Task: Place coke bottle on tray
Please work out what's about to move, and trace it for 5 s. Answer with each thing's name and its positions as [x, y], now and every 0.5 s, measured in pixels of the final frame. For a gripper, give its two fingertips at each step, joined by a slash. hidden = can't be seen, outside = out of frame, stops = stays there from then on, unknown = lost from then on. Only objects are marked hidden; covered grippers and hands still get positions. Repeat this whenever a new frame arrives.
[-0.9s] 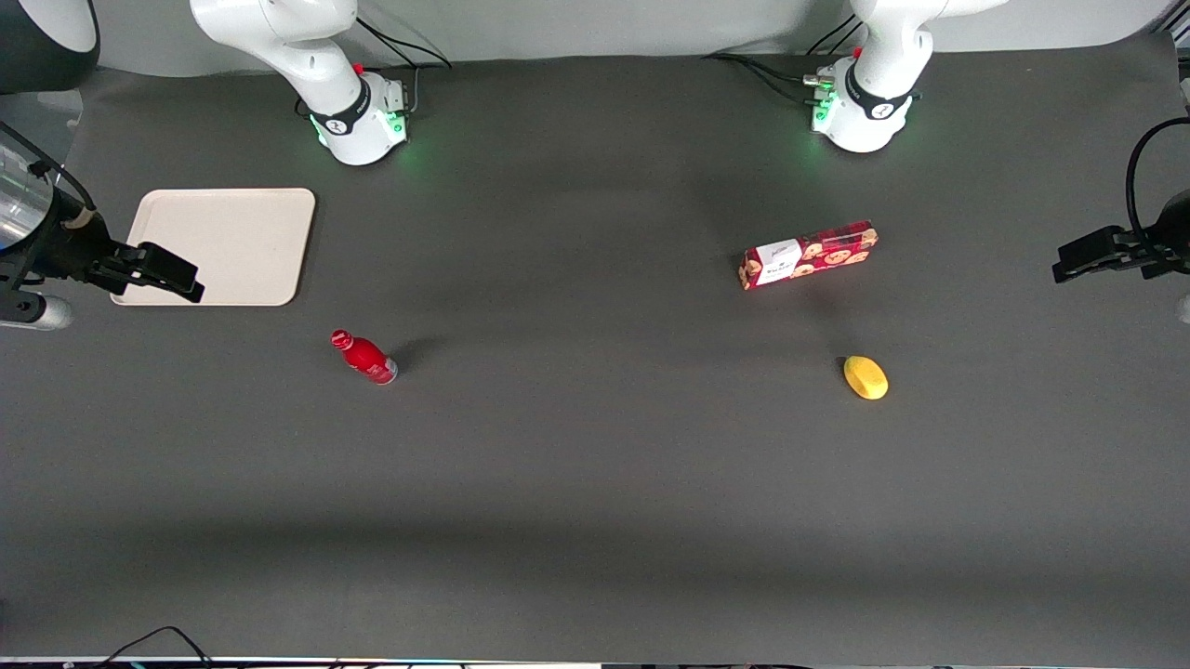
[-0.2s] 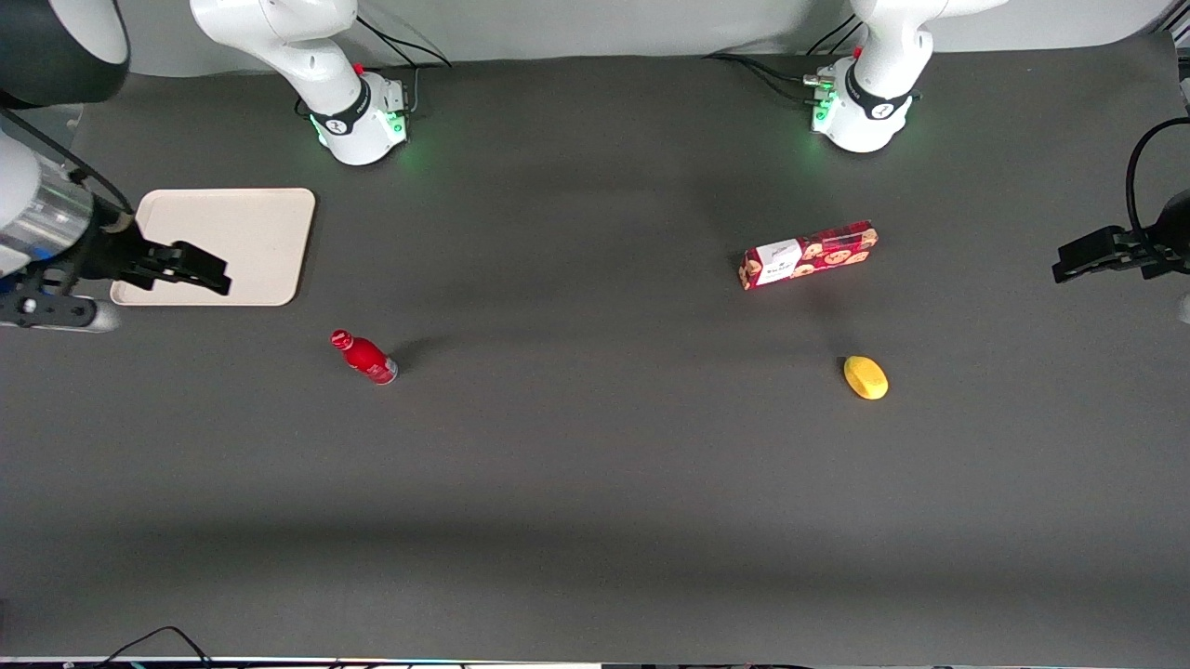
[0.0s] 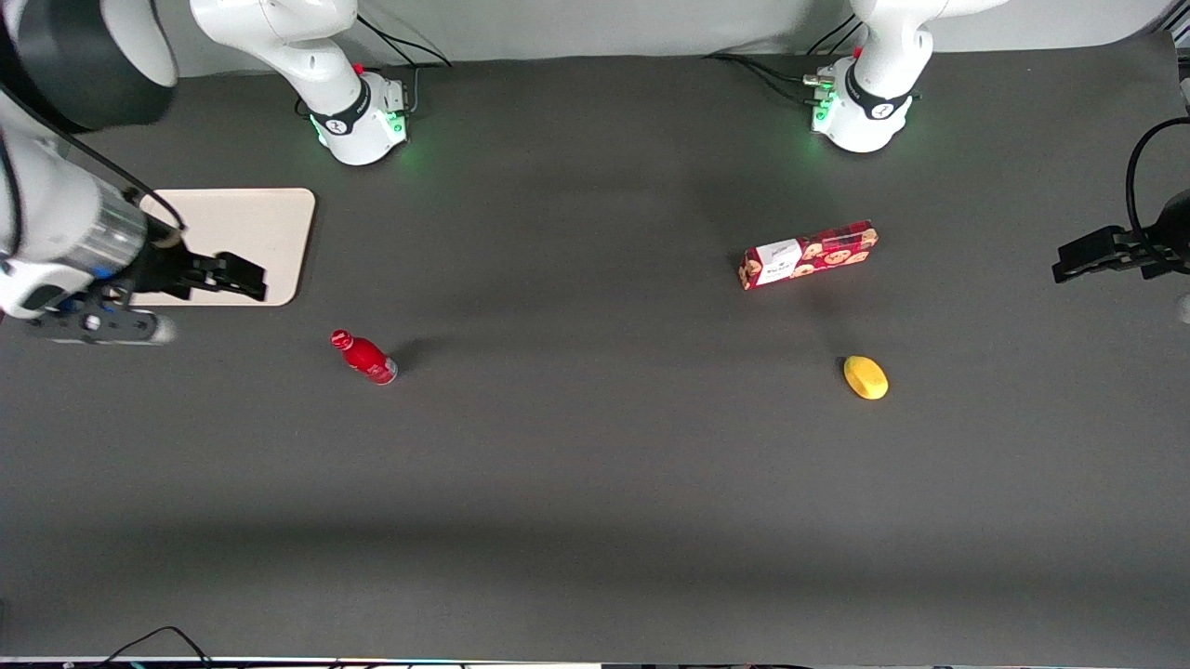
red coke bottle: [366, 359] [366, 359] [366, 359] [366, 359] [366, 359] [366, 359] [366, 359] [365, 363] [314, 346] [154, 283] [65, 227]
gripper: [199, 295]/[268, 296] [294, 363]/[353, 362] [323, 355]/[376, 355] [320, 336]/[368, 336] [318, 337]/[360, 337] [325, 338]/[364, 338] [336, 339]/[354, 339] [336, 342]/[353, 342] [275, 321]/[296, 321] [115, 265]/[138, 262] outside/[22, 201]

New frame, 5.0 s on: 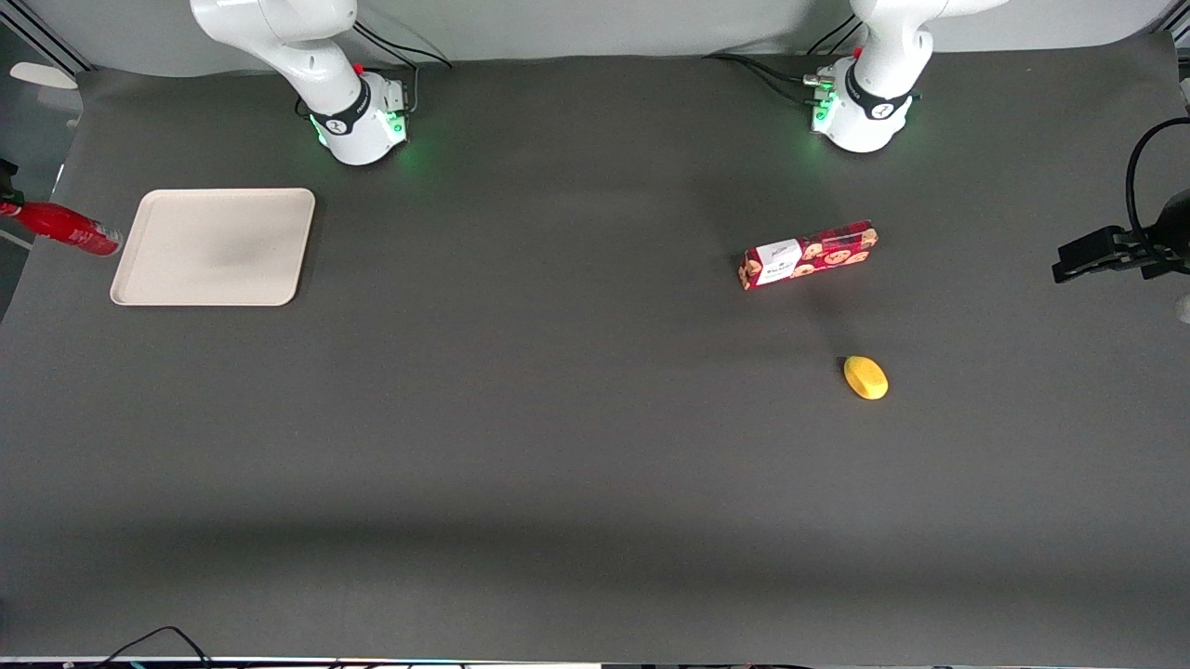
red coke bottle: [65, 227] [99, 214] [99, 214] [109, 221] [123, 230] [126, 232] stops
gripper: outside/[22, 201] [50, 197]/[67, 192] [46, 193]/[63, 188] [60, 201]/[77, 195] [75, 210]/[91, 204] [76, 211]/[92, 205] [75, 213]/[96, 206] [57, 216]/[104, 199] [6, 215]/[58, 194] [8, 216]/[75, 199] [126, 210]/[198, 204]

